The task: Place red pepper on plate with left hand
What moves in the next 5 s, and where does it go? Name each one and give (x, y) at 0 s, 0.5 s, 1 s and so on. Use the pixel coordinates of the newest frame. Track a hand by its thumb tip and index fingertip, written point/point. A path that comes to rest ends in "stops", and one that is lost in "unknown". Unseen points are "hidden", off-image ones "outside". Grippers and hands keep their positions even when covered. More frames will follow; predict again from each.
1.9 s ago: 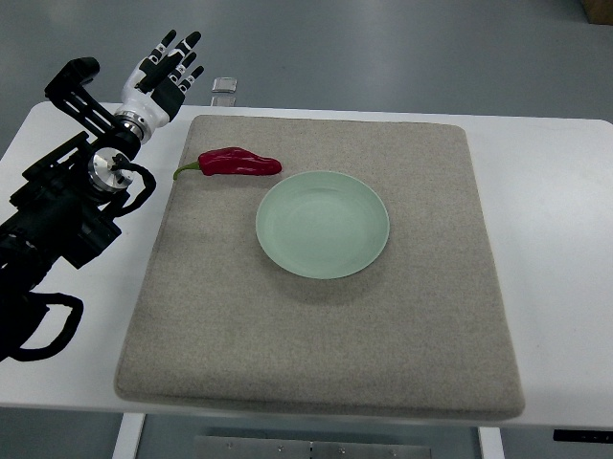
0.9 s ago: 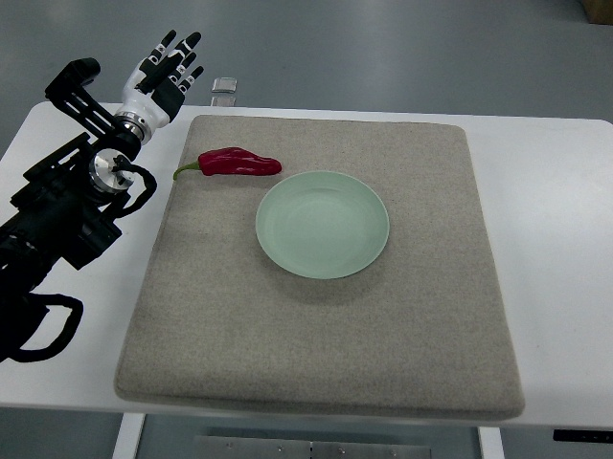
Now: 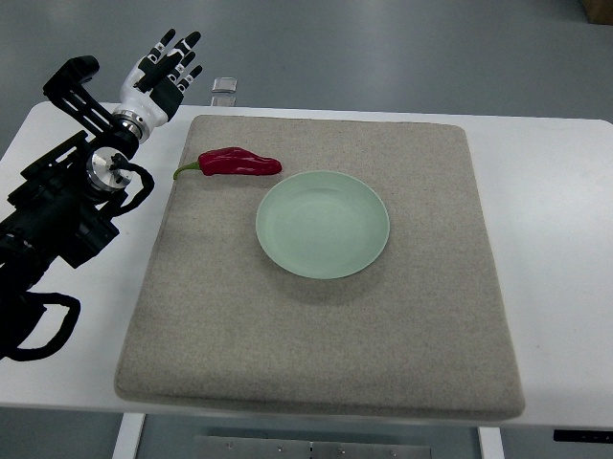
red pepper: (235, 163) (235, 163) (235, 163) (235, 163) (235, 163) (235, 163) (235, 163) (235, 163) (231, 169) (224, 176) (229, 167)
black and white robot hand: (197, 33)/(172, 31) (210, 38)/(185, 27) (257, 70)/(235, 21) (266, 135)/(276, 67) (239, 160)/(267, 100) (224, 179)/(262, 125) (224, 190)/(260, 137) (223, 196)/(258, 149) (224, 192)/(252, 159) (226, 186)/(244, 167) (232, 176)/(248, 159)

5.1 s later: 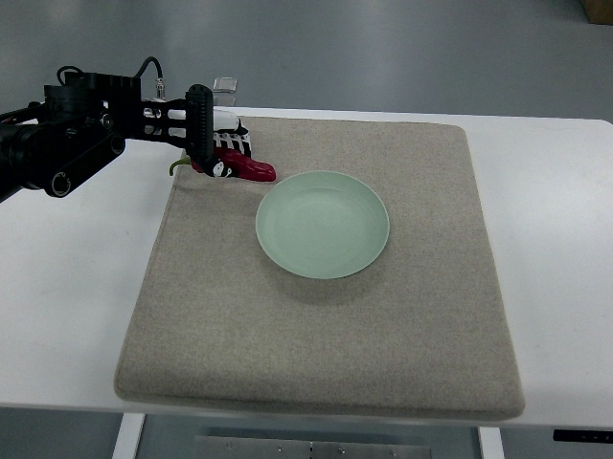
red pepper: (230, 164) (270, 156) (305, 185) (321, 199) (321, 200) (334, 204) stops
black and white robot hand: (233, 174)/(249, 157) (269, 169)/(287, 151) (303, 197)/(325, 180) (319, 211)/(342, 195) (319, 213)/(344, 198) (310, 221)/(356, 182) (286, 167)/(319, 99) (278, 104)/(280, 27) (258, 50)/(232, 8) (233, 6)/(198, 2) (226, 10)/(198, 9)

